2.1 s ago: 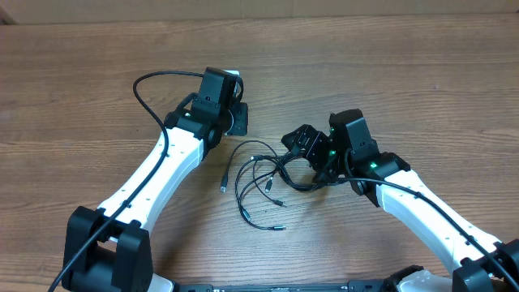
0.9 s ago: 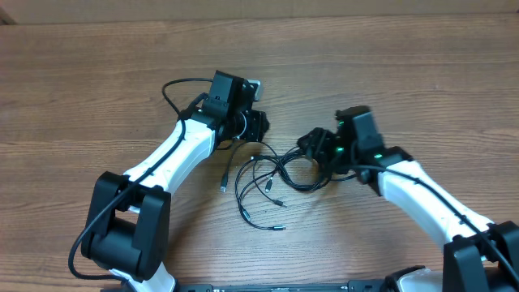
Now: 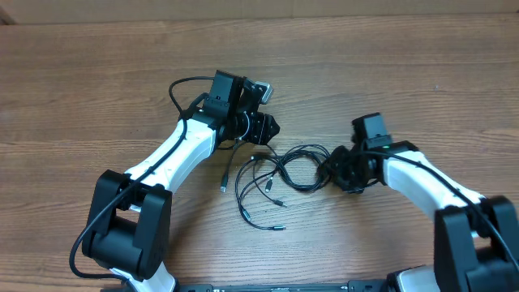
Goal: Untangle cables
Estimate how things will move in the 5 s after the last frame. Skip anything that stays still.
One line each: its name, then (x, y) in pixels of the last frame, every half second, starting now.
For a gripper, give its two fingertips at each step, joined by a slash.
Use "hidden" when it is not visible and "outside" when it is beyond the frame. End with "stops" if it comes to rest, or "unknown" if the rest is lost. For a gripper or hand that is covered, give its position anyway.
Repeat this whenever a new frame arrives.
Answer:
tangled black cable bundle: (274, 178) (272, 177) (270, 175) (267, 173) (260, 171) (264, 180) stops
robot's left gripper: (264, 125)/(277, 129) (248, 122)/(262, 125) (264, 127)/(279, 133) (264, 126)/(280, 135) (252, 125)/(271, 136) (250, 125)/(270, 137) (251, 124)/(269, 136) (203, 122)/(227, 120) (203, 122)/(224, 116) stops
robot's right gripper: (319, 170)/(331, 180) (305, 184)/(308, 186) (301, 175)/(307, 179) (303, 170)/(303, 170) (284, 173)/(284, 173) (316, 185)/(329, 190) (311, 161)/(329, 167) (276, 168)/(286, 171) (263, 150)/(271, 153) (258, 143)/(266, 145) (253, 151)/(260, 154)

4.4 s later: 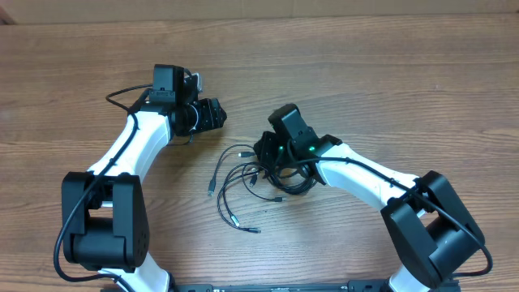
tangled black cable bundle: (264, 181) (264, 181) (264, 181) (264, 182) (264, 182) (264, 183) (268, 188) (272, 193) stops
robot's right gripper: (257, 148)/(265, 150) (254, 147)/(262, 149) (251, 140)/(259, 143) (254, 143)/(263, 146) (249, 153)/(258, 156) (248, 152)/(256, 154) (253, 178)/(260, 180) (253, 178)/(261, 180) (240, 169)/(251, 171) (228, 158)/(243, 160) (255, 150)/(266, 154)

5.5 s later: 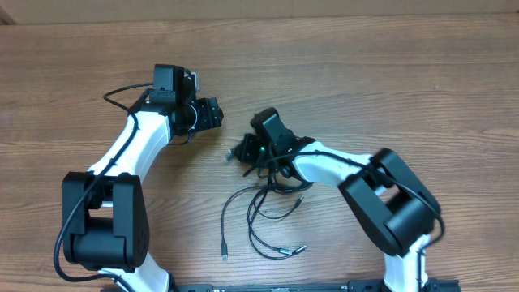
tangled black cable bundle: (272, 193) (273, 189) (274, 187) (274, 187) (274, 187) (277, 187) (277, 184) (265, 170) (263, 167) (261, 169) (263, 174)
robot's left gripper: (199, 121)/(222, 115) (199, 120)/(222, 114) (215, 117)/(235, 116) (266, 135)/(284, 145) (275, 147)/(292, 160) (281, 148)/(291, 156) (279, 149)/(279, 149) (260, 135)/(260, 136) (259, 131)/(260, 132) (260, 131)/(261, 132) (265, 140)/(268, 142)
robot's right gripper: (237, 151)/(242, 153) (239, 124)/(248, 127) (281, 116)/(304, 128) (339, 137)/(369, 159) (341, 137)/(372, 158) (339, 137)/(369, 159) (332, 144)/(363, 165) (287, 142)/(315, 151) (274, 142)/(286, 145) (266, 143)/(284, 148) (291, 141)/(317, 153)

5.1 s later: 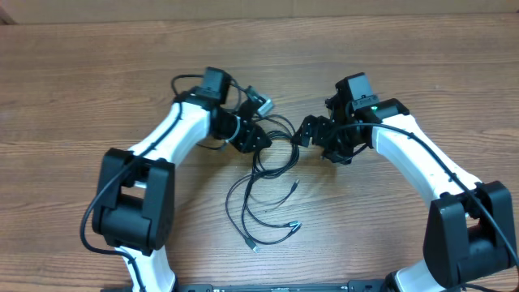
robot's left gripper: (267, 141)/(271, 144) (260, 143)/(269, 148) (253, 144)/(265, 149) (255, 142)/(265, 146) (257, 144)/(271, 149) (284, 156)/(293, 161) (279, 160)/(286, 164) (283, 164)/(286, 165) (276, 146)/(283, 148) (283, 143)/(295, 140) (282, 139)/(292, 135)
robot's right gripper: (293, 142)/(320, 154) (300, 149)/(321, 153) (301, 150)/(321, 153) (303, 152)/(327, 154) (312, 152)/(337, 157) (342, 152)/(366, 166) (341, 154)/(365, 167) (341, 154)/(365, 168) (335, 154)/(359, 167) stops

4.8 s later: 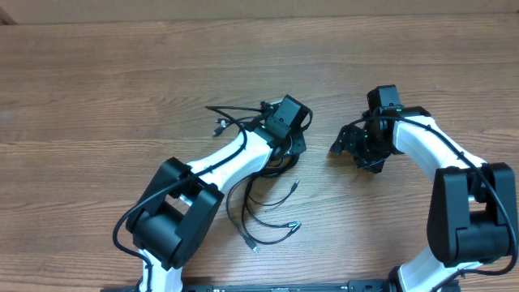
tangled black cable bundle: (263, 174) (263, 174) (263, 174) (263, 174) (261, 172) (253, 163) (248, 158) (242, 153) (234, 149) (230, 146) (230, 145)
robot's left gripper: (283, 143)/(295, 139) (283, 136)/(290, 133) (284, 134)/(293, 131) (286, 138)/(295, 134) (288, 140)/(295, 137) (292, 139)/(293, 139) (291, 135)/(291, 135) (274, 138)/(274, 138) (265, 146)/(265, 146) (256, 141)/(256, 141) (257, 139)/(257, 140)
robot's right gripper: (332, 151)/(356, 163) (332, 151)/(357, 164) (333, 152)/(357, 165) (333, 153)/(357, 166) (333, 153)/(357, 166) (333, 153)/(357, 166) (326, 155)/(353, 169) (306, 146)/(325, 161) (301, 142)/(306, 149) (282, 139)/(292, 146) (260, 133)/(274, 142)

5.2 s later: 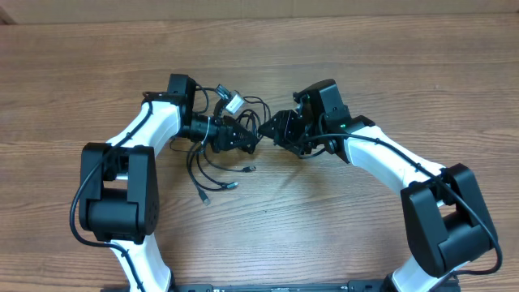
tangled black cable bundle: (230, 145) (235, 145) (239, 145) (239, 144) (239, 144) (241, 144) (247, 142) (250, 140) (242, 138) (235, 137) (233, 137)
robot's right gripper: (261, 132)/(274, 140) (267, 138)/(274, 141) (284, 145)/(287, 146) (283, 143)/(289, 146) (269, 133)/(284, 144) (270, 133)/(276, 138) (295, 140)/(295, 140) (299, 141)/(299, 141) (269, 145)/(269, 145) (260, 140)/(260, 140) (246, 137)/(246, 137)

